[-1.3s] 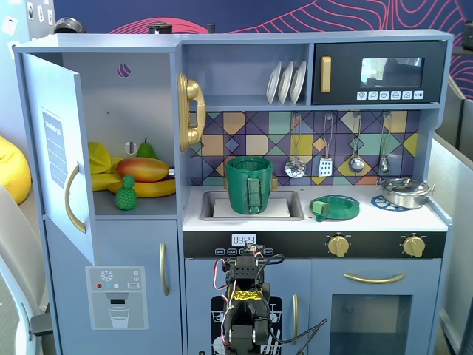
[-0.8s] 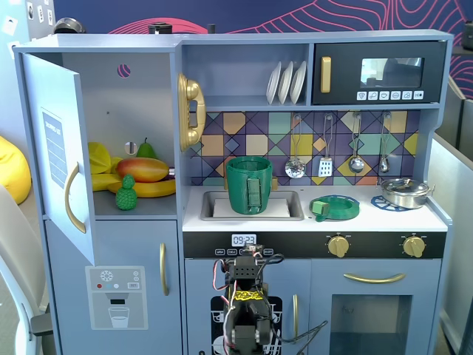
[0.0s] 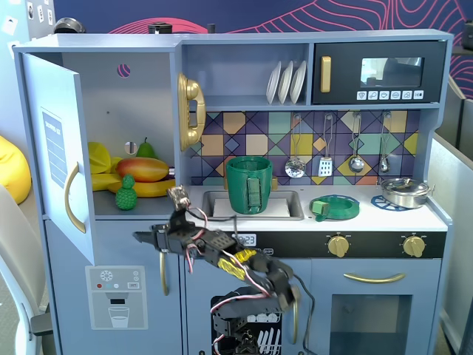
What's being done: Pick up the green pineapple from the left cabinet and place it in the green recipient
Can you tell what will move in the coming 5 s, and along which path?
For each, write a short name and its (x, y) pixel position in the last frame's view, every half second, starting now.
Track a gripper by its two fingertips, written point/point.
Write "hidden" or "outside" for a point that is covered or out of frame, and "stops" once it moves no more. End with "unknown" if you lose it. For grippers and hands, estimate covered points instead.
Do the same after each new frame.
green toy pineapple: (126, 194) (126, 194) (126, 194) (126, 194) (126, 194) (128, 194) (140, 195) (186, 181) (243, 152) hidden hidden
gripper: (146, 218)/(137, 222) (145, 191)/(123, 197) (142, 185)/(112, 194) (137, 187)/(108, 195) (134, 186)/(106, 194) (133, 184)/(126, 186) (124, 194)/(119, 199) (201, 171)/(195, 175) (256, 141)/(249, 142) (258, 136)/(247, 137) (262, 138)/(235, 140)

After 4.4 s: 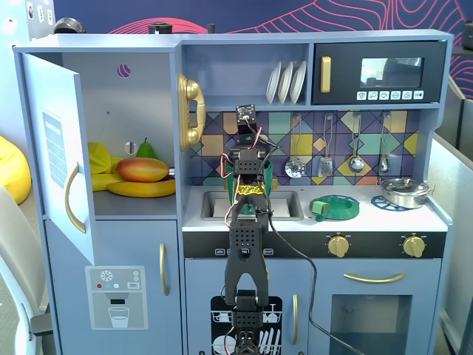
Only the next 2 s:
gripper: (258, 136)/(251, 137) (261, 138)/(234, 141) (260, 160)/(231, 162) (259, 241)/(229, 241) (256, 317)/(233, 314)

